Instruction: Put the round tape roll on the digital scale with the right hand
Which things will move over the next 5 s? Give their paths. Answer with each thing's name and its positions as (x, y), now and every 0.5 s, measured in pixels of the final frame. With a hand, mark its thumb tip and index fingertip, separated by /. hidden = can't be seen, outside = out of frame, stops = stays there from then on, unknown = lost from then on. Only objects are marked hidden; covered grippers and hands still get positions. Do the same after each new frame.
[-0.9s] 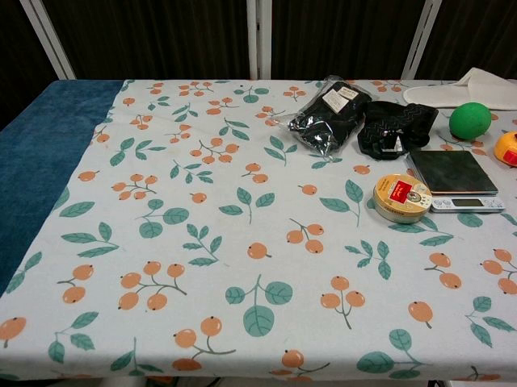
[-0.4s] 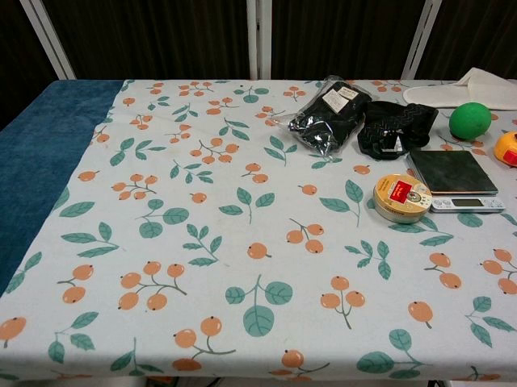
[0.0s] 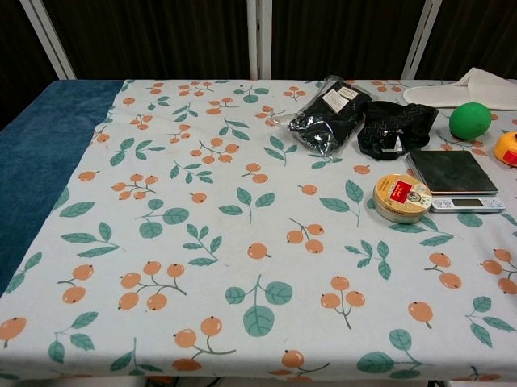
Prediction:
round yellow tape roll with red label: (402, 198) (402, 198) (402, 198) (402, 198) (402, 198) (402, 198) (402, 198) (400, 194) (398, 181) (456, 156) (461, 160)
right robot hand: outside (515, 198)/(486, 181) (489, 210)/(442, 195) (483, 212)/(436, 202) (483, 211)/(437, 199) (470, 220)/(424, 177) (434, 232)/(390, 155) (402, 222)/(373, 176) (399, 209)/(366, 168) (454, 181)/(423, 141) (456, 185)/(430, 144)

